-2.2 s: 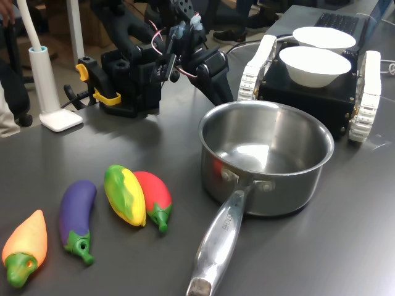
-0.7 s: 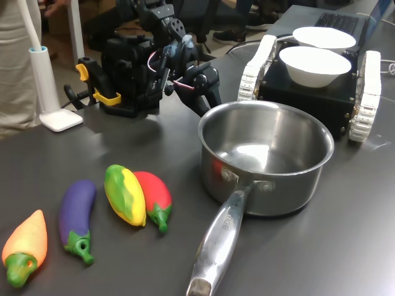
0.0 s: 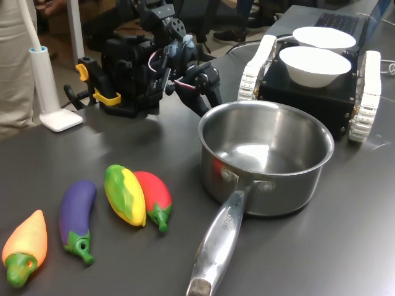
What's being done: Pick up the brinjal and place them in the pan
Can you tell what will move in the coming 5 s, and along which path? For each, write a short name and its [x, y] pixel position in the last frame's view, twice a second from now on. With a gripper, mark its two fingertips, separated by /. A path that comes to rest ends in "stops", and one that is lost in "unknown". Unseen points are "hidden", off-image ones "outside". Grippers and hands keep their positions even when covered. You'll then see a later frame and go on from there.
black robot gripper: [215, 126]/[222, 123] [214, 128]/[220, 125] [210, 126]/[216, 124] [196, 123]/[201, 122] [182, 116]/[186, 114] [167, 107]/[170, 106] [143, 102]/[146, 101] [112, 97]/[114, 98] [79, 100]/[81, 102] [57, 116]/[77, 120] [46, 137]/[84, 142]

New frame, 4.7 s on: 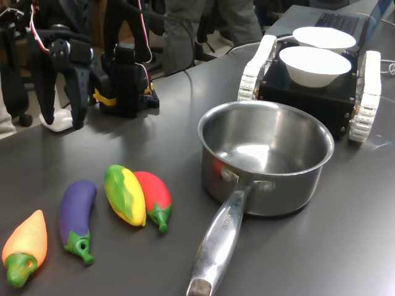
purple toy eggplant: [77, 219] [77, 219] [77, 219] [77, 219] [77, 219] [76, 219] [76, 220] [76, 218] [76, 212] [78, 192] [79, 171]
black robot gripper: [49, 123]/[78, 128] [44, 146]/[88, 150] [36, 163]/[90, 166] [35, 188]/[90, 190] [48, 209]/[99, 213] [56, 214]/[101, 219] [58, 217]/[94, 227] [64, 218]/[85, 226] [66, 212]/[82, 221] [67, 193]/[81, 201] [69, 173]/[79, 183]

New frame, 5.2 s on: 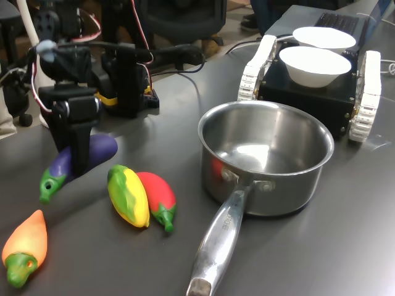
purple toy eggplant: [79, 162] [90, 131] [116, 110] [142, 87] [169, 74] [205, 69] [236, 75] [250, 85] [253, 97] [255, 114] [274, 162]
black robot gripper: [70, 165]/[78, 176] [82, 133]/[90, 145] [109, 113]/[117, 123] [134, 92]/[142, 101] [160, 81]/[169, 88] [193, 77]/[205, 83] [220, 85]/[237, 89] [233, 94]/[252, 99] [236, 105]/[255, 110] [240, 120]/[266, 119] [239, 116]/[281, 97]

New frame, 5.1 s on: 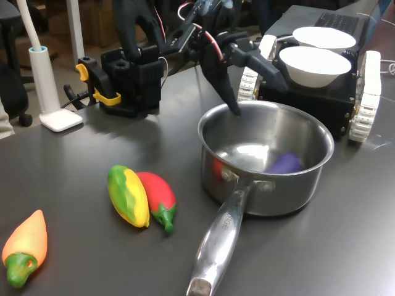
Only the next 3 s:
black robot gripper: [238, 115]/[285, 92] [234, 104]/[276, 72] [240, 75]/[244, 71] [239, 66]/[242, 63] [221, 82]/[225, 80] [207, 110]/[211, 107] [202, 124]/[206, 122]

